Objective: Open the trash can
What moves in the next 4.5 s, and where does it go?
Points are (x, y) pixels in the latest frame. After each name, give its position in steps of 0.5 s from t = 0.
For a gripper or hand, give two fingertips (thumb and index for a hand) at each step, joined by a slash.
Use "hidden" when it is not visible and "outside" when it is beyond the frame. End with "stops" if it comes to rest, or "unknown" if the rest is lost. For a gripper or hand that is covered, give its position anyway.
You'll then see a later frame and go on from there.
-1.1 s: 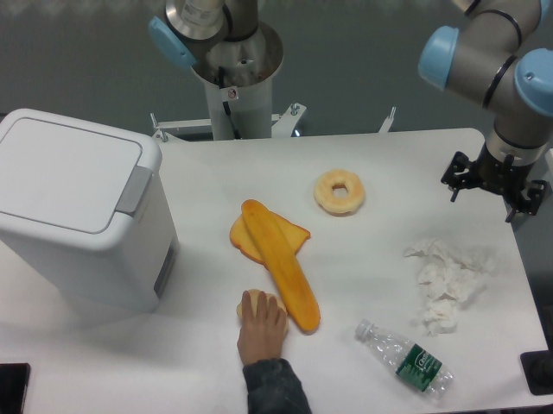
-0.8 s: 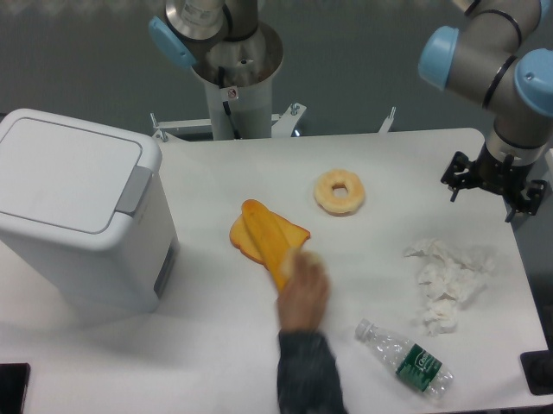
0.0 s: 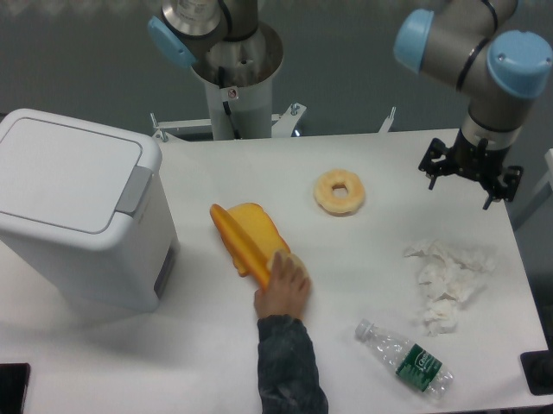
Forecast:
white trash can lid: (64, 174) (64, 174) (64, 174) (64, 174) (64, 174) (64, 174) (64, 174) (64, 174) (13, 128) (5, 132)
long orange baguette: (251, 261) (303, 260) (304, 260) (302, 262) stops
slice of toast: (254, 239) (251, 238) (251, 237) (244, 253) (240, 261) stops
pale round bun: (289, 273) (333, 268) stops
human hand: (257, 292)/(278, 252) (298, 285)/(314, 248) (232, 275)/(251, 248) outside outside outside outside outside outside outside
gripper: (483, 203)/(433, 185) (454, 194)/(400, 179) (382, 200)/(351, 195) (292, 192)/(277, 189) (216, 186)/(209, 185) (156, 181)/(149, 179) (137, 191)/(129, 188) (139, 198)/(131, 195) (139, 201)/(129, 198) (195, 202)/(130, 184)

